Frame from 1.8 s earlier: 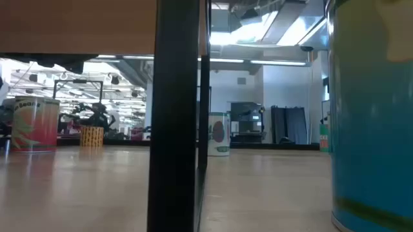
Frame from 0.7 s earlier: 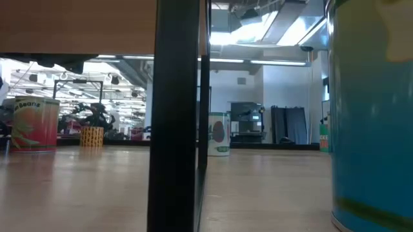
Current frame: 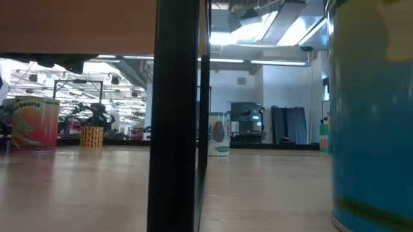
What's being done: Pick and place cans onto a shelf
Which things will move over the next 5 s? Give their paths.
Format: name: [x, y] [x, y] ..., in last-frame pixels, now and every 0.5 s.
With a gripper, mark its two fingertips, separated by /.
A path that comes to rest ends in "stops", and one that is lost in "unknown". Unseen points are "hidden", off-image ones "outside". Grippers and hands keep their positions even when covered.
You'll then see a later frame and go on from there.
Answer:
left gripper: [48, 67]/[26, 63] [47, 67]/[25, 63] outside outside outside outside outside outside [54, 77]/[50, 76] [52, 87]/[46, 86] [50, 98]/[43, 96]

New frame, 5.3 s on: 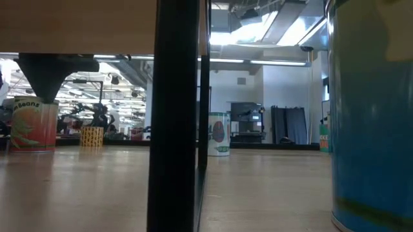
red green beans can: [34, 124] [32, 124] [29, 115] [65, 81] [92, 45] hidden hidden hidden hidden hidden hidden
left gripper: [48, 104]/[41, 102] [47, 104]/[40, 102] [48, 94]/[41, 93] [79, 55]/[70, 55] [103, 19]/[94, 21] outside outside outside outside outside outside

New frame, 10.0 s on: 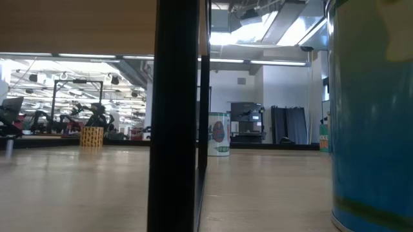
blue and yellow can: [339, 133] [339, 133] [339, 133] [339, 133] [339, 133] [339, 133] [339, 133] [339, 133] [339, 133] [325, 117] [300, 90]
right gripper: outside outside outside outside outside outside [339, 86]/[334, 88] [339, 95]/[333, 95] [338, 109]/[333, 108] [324, 98]/[320, 98] [302, 71]/[300, 73]

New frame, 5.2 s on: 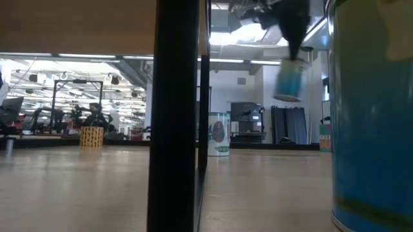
blue and yellow can: [290, 80] [255, 90] [226, 104] [225, 125] [224, 131] stops
left gripper: outside outside outside outside outside outside outside outside outside [214, 61]/[209, 65] [225, 93]/[221, 94]
right gripper: [293, 61]/[292, 63] [258, 73]/[257, 75] [230, 88]/[229, 89] [227, 108]/[226, 108] [225, 114]/[224, 114] [225, 113]/[224, 113] [223, 110]/[224, 110] outside outside outside outside

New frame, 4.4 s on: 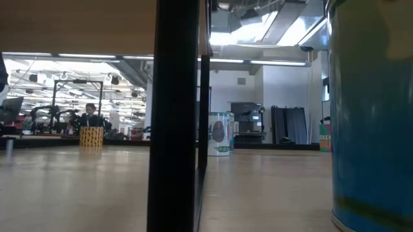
blue and yellow can: [222, 133] [222, 133] [222, 133] [222, 133] [222, 133] [221, 133] [221, 126] [220, 92] [212, 71] hidden hidden
left gripper: [212, 54]/[206, 59] [223, 86]/[219, 88] [229, 107]/[226, 107] [226, 109]/[224, 109] [225, 111]/[223, 111] [224, 114]/[222, 114] [223, 108]/[220, 109] [223, 73]/[219, 75] [216, 50]/[212, 53] outside outside

